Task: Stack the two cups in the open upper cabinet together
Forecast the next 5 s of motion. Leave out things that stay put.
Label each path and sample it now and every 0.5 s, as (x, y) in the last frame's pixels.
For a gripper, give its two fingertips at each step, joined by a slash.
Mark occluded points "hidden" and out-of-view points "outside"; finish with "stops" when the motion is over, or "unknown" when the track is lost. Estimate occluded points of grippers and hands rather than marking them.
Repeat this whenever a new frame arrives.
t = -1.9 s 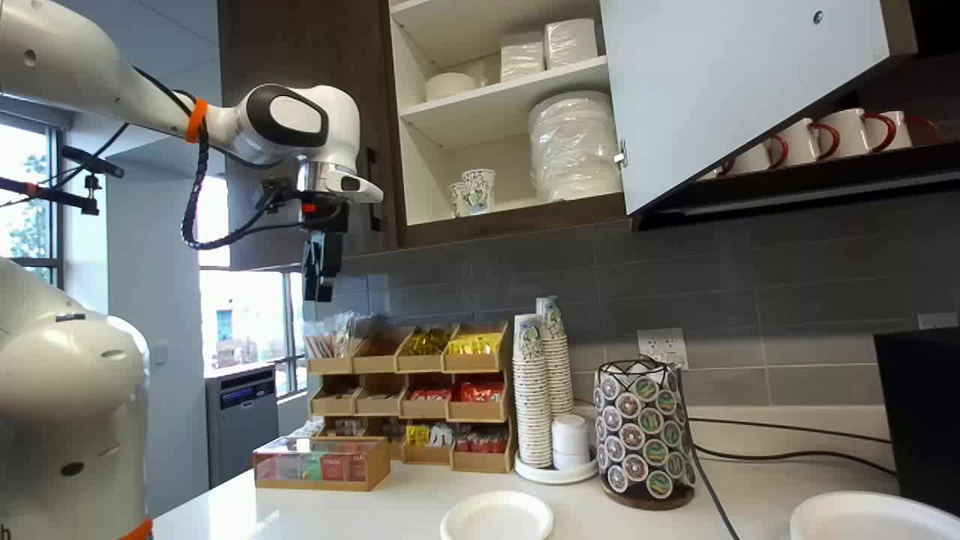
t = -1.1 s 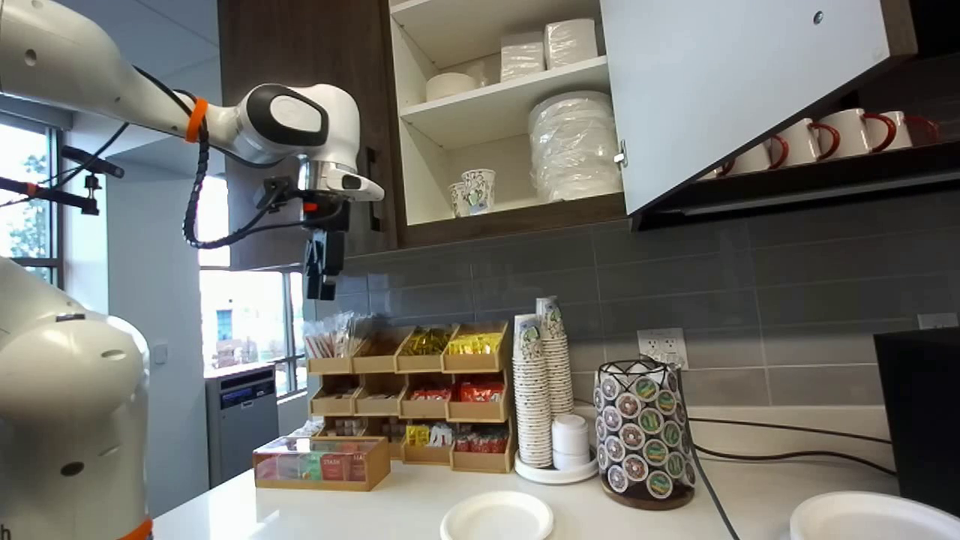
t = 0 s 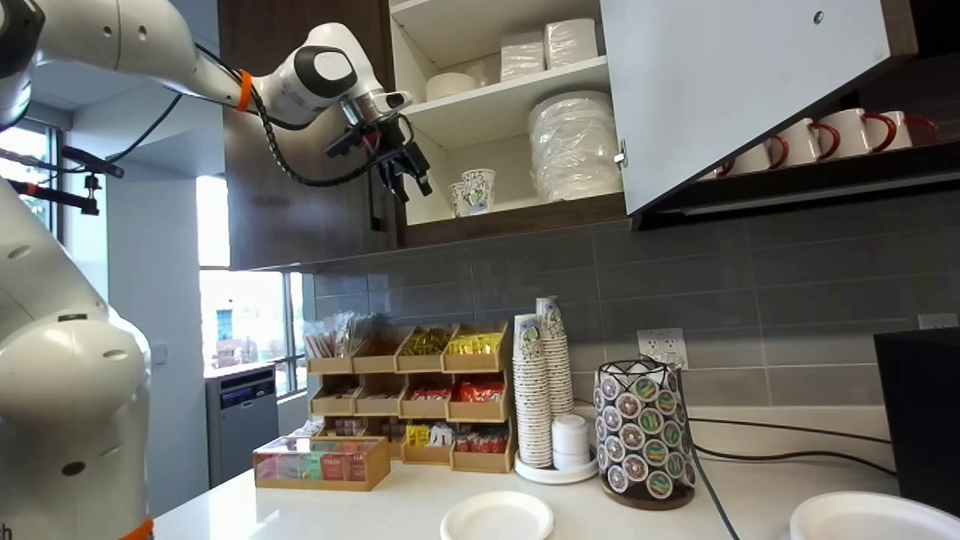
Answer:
patterned paper cup: (478, 192) (478, 192) (478, 192) (478, 192) (478, 192) (478, 192) (478, 192) (477, 192) (480, 186) (476, 165) (459, 145)
gripper: (429, 194)/(408, 203) (441, 174)/(419, 183) (467, 143)/(444, 153) (480, 146)/(460, 158) (479, 155)/(461, 164) (486, 160)/(469, 166) (491, 168)/(478, 174) (490, 173)/(487, 174) (489, 167)/(488, 168) (486, 147)/(485, 147) (463, 124)/(462, 124)

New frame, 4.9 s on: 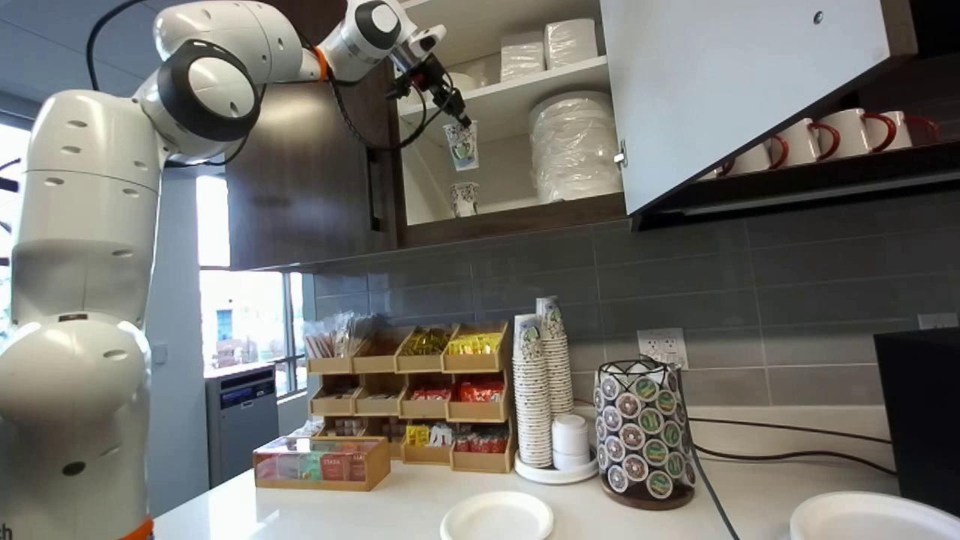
patterned paper cup: (462, 145) (449, 144) (450, 149) (452, 155) (456, 158) (463, 158) (470, 159) (466, 162) (465, 166) (459, 175) (455, 178)
gripper: (469, 125)/(469, 125) (458, 126)/(457, 126) (459, 134)/(459, 134) (460, 138)/(460, 138) (469, 146)/(468, 146) (474, 148)/(474, 147) (477, 145)/(476, 144) (473, 150)/(473, 149) (473, 154)/(472, 153) (468, 160)/(468, 160) (467, 162)/(466, 162)

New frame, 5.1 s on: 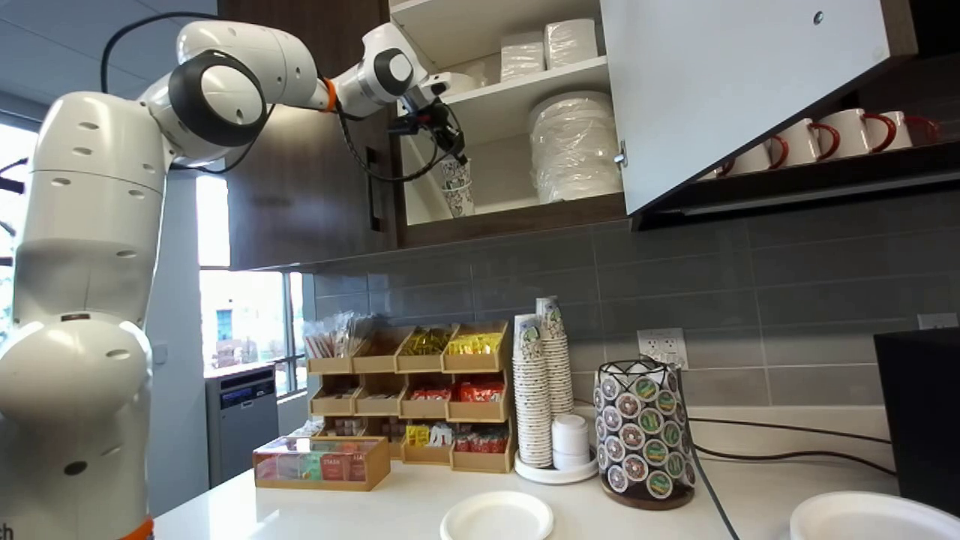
patterned paper cup: (454, 179) (450, 191) (447, 198) (446, 200) (452, 193) (457, 185) stops
gripper: (466, 163)/(465, 163) (460, 176)/(459, 176) (458, 183)/(455, 183) (458, 186)/(449, 187) (454, 188)/(453, 188) (464, 172)/(463, 172) (471, 169)/(470, 169) (471, 177)/(468, 179) (477, 156)/(463, 163) (465, 115)/(443, 127) (454, 102)/(429, 116)

